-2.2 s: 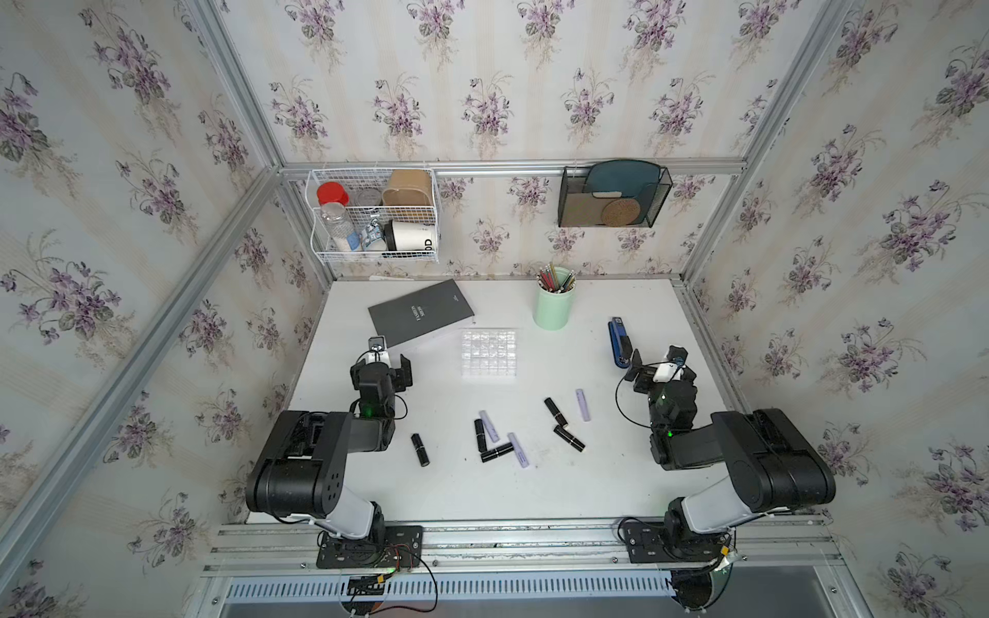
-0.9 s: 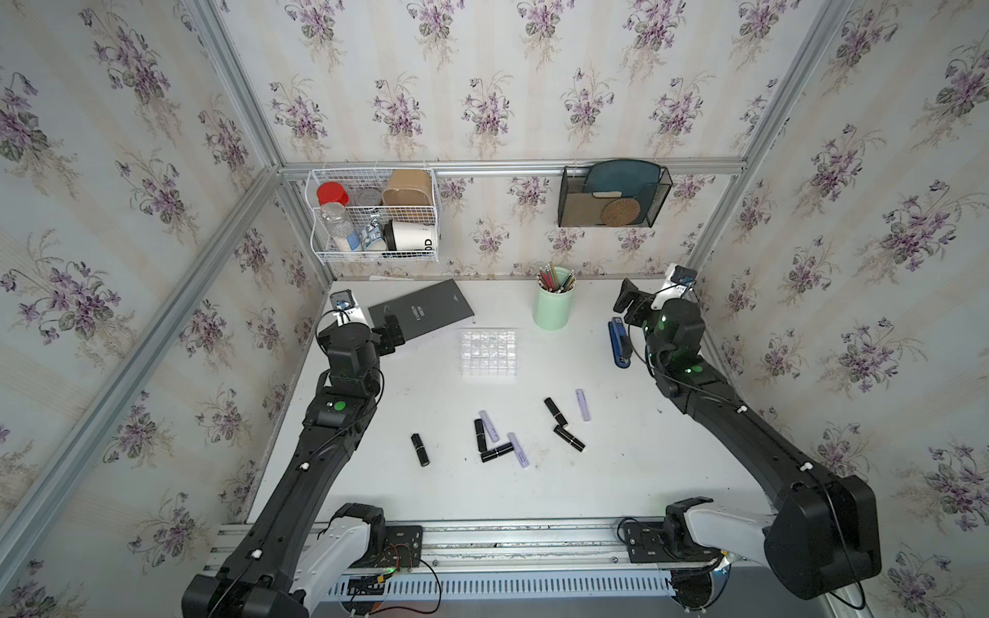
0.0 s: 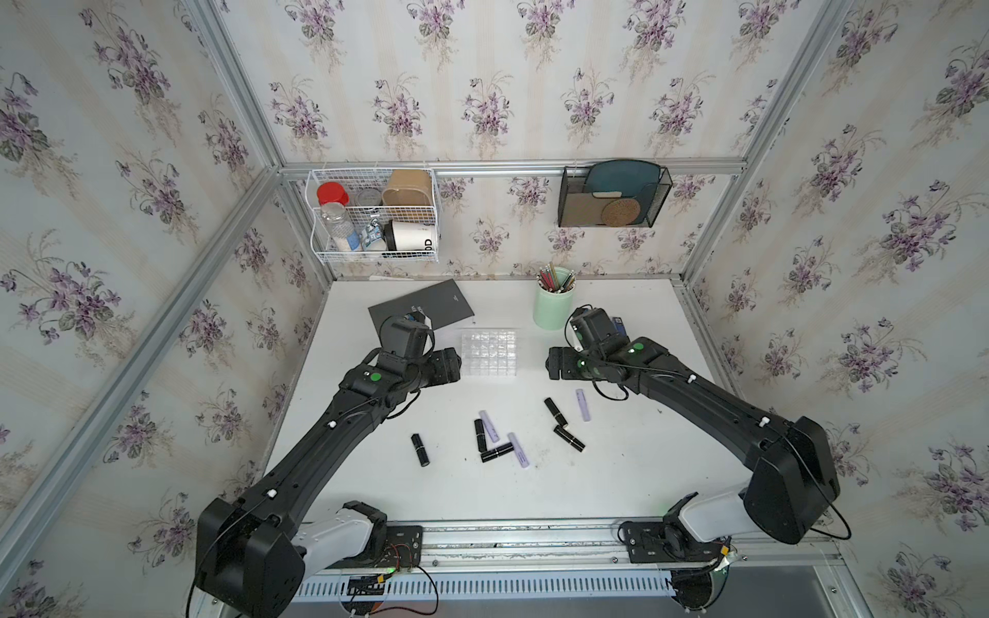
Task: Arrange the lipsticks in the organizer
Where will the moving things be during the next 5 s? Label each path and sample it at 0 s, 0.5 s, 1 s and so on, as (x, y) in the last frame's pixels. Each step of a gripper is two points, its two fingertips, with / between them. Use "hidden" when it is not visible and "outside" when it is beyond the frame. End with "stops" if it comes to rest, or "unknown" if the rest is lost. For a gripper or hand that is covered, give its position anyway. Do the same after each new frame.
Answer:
lavender lipstick: (583, 405) (583, 405) (583, 405) (583, 405) hidden (583, 405) (583, 405) (583, 405) hidden (508, 389) hidden
robot's left gripper: (428, 367)/(459, 361) (430, 370)/(461, 365) (439, 374)/(469, 371) (431, 374)/(456, 371) (428, 376)/(453, 372) (444, 373)/(470, 370) (451, 374)/(476, 371) (453, 373)/(475, 371) (476, 371)/(494, 364) (496, 400)/(507, 392) (505, 390)/(509, 387)
robot's right gripper: (548, 364)/(583, 365) (521, 397)/(543, 394) (550, 400)/(570, 397) (507, 421)/(523, 415) (515, 438)/(526, 433) (572, 399)/(589, 399) (577, 394)/(592, 395) (583, 406)/(592, 406) (536, 395)/(542, 392) (512, 403)/(517, 397) (506, 398)/(511, 392)

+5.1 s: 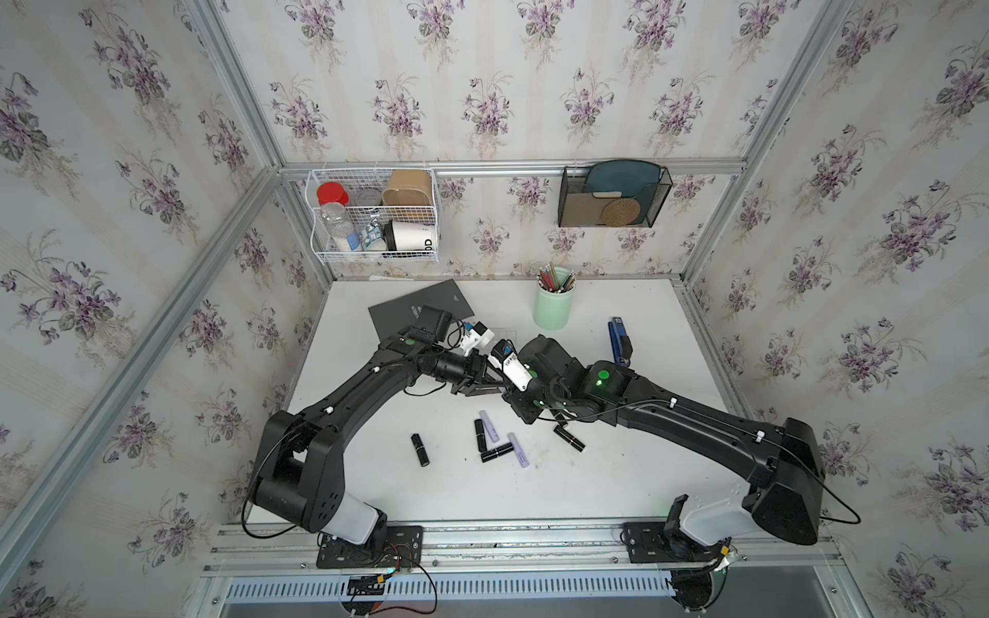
lavender lipstick: hidden hidden (493, 368) (495, 354) (498, 343) (495, 331) (491, 320) hidden hidden hidden hidden
robot's left gripper: (504, 389)/(511, 384) (505, 386)/(508, 384) (498, 371)/(500, 368) (486, 347)/(488, 345) (493, 342)/(494, 340) (494, 341)/(495, 338) (429, 337)/(438, 328) (403, 365)/(415, 357) stops
robot's right gripper: (504, 397)/(510, 391) (503, 398)/(509, 392) (506, 377)/(528, 366) (512, 346)/(518, 361) (508, 336)/(509, 348) (508, 333)/(508, 340) (494, 291)/(497, 295) (476, 312)/(482, 312) (467, 317)/(473, 316) stops

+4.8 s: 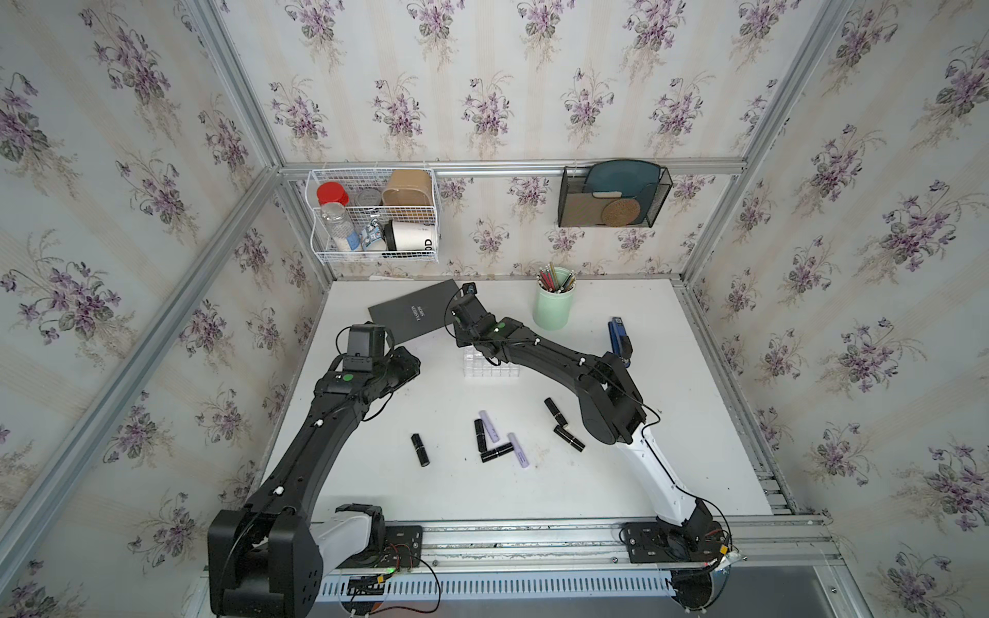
lavender lipstick: (518, 450) (518, 450) (518, 450) hidden hidden hidden (515, 397) (498, 391) (499, 388) stops
robot's left gripper: (408, 369)/(419, 362) (409, 368)/(420, 360) (415, 384)/(429, 378) (436, 406)/(449, 401) (438, 404)/(451, 399) (444, 402)/(456, 398) (485, 428)/(496, 427) (497, 405)/(508, 405) stops
robot's right gripper: (466, 324)/(472, 323) (455, 304)/(474, 301) (503, 403)/(522, 398) (520, 462)/(537, 454) (521, 464)/(532, 458) (522, 452)/(529, 449) (513, 392)/(519, 393) (492, 383)/(497, 385) (489, 384)/(493, 386) (496, 365)/(506, 373) (498, 367)/(503, 370)

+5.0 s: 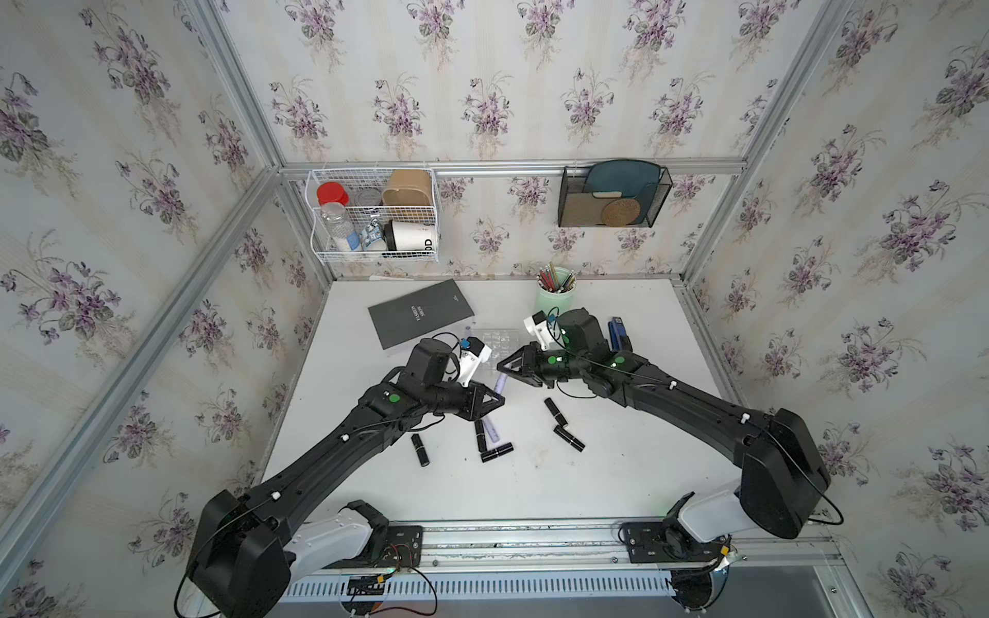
lavender lipstick: (501, 383) (498, 338) hidden hidden hidden hidden (477, 334) stops
lavender lipstick: (488, 425) (488, 425) (488, 425) (488, 425) (488, 425) (488, 425) (488, 425) hidden hidden (490, 394) (484, 392)
robot's left gripper: (499, 399)/(503, 400) (436, 366)/(461, 361) (409, 375)/(434, 364) (409, 381)/(433, 370) (411, 384)/(434, 373) (408, 379)/(432, 368) (413, 398)/(437, 388) (416, 402)/(440, 392) (424, 401)/(446, 392) (479, 419)/(496, 414) (488, 404)/(495, 403)
robot's right gripper: (498, 367)/(503, 370) (500, 322)/(504, 325) (482, 306)/(489, 306) (478, 312)/(485, 312) (478, 318)/(484, 318) (476, 309)/(495, 308) (485, 414)/(501, 408) (487, 435)/(499, 429) (496, 417)/(502, 415) (485, 388)/(489, 390) (479, 389)/(483, 391)

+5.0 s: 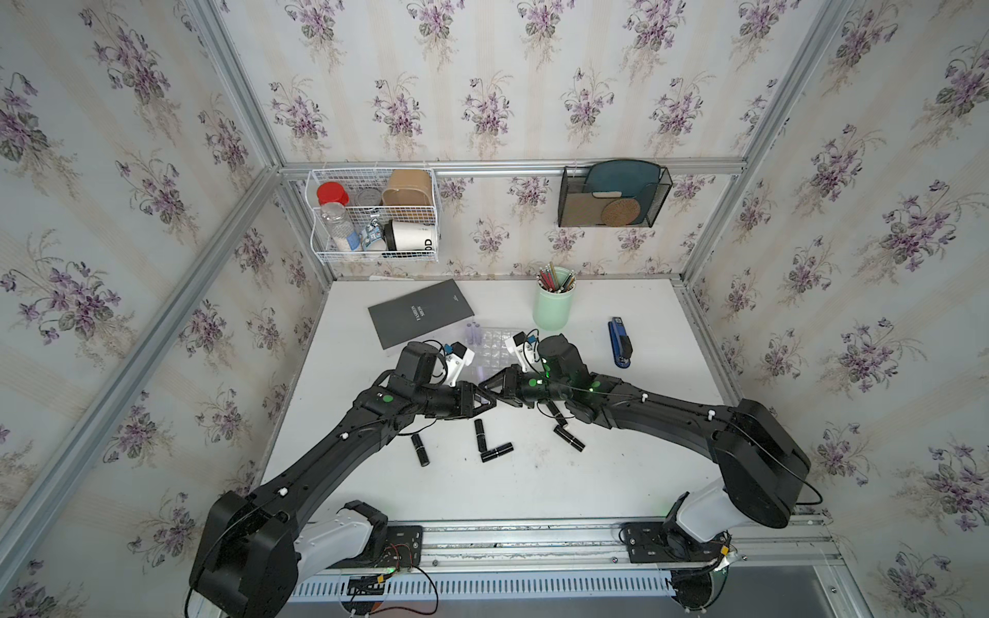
lavender lipstick: (484, 392) (482, 392) (483, 388) (486, 364) (488, 332) hidden hidden hidden (490, 332) stops
robot's left gripper: (488, 404)/(495, 403) (486, 405)/(488, 405) (485, 400)/(490, 401) (478, 392)/(488, 394) (426, 374)/(442, 367) (431, 379)/(446, 373) (433, 380)/(447, 374) (433, 378)/(448, 373) (421, 361)/(442, 357) (388, 413)/(410, 404) (400, 463)/(423, 451)
robot's right gripper: (479, 389)/(483, 391) (476, 389)/(481, 393) (482, 368)/(491, 374) (484, 359)/(488, 362) (490, 310)/(496, 311) (491, 309)/(497, 309) (488, 313)/(494, 313) (485, 314)/(498, 314) (560, 302)/(575, 307) (540, 377)/(557, 377) (509, 397)/(525, 393)

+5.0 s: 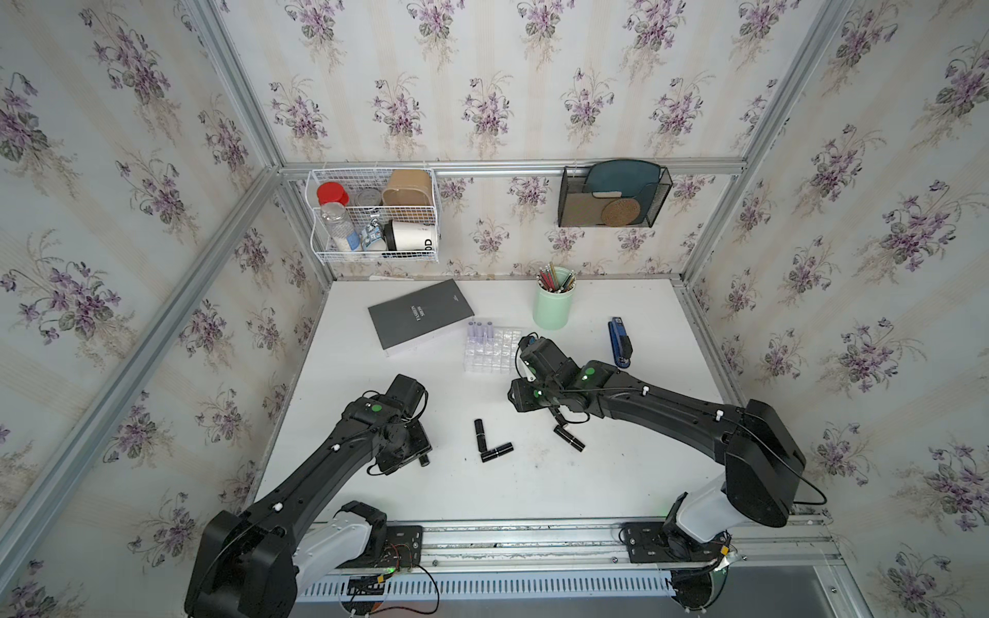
black lipstick: (420, 450) (420, 450) (420, 450) (450, 423) (487, 389) (488, 392) (490, 388) hidden hidden hidden hidden
robot's left gripper: (401, 463)/(423, 450) (411, 460)/(432, 451) (418, 461)/(426, 457) (446, 412)/(454, 411) (484, 396)/(490, 400) (487, 399)/(492, 403) (487, 395)/(492, 399) (423, 352)/(455, 354) (409, 369)/(440, 368) stops
robot's right gripper: (509, 397)/(525, 393) (506, 399)/(522, 395) (502, 394)/(517, 391) (499, 382)/(512, 383) (492, 372)/(503, 374) (483, 375)/(493, 376) (484, 381)/(489, 381) (499, 316)/(507, 317) (501, 310)/(508, 310) (498, 317)/(506, 317) (498, 322)/(505, 322)

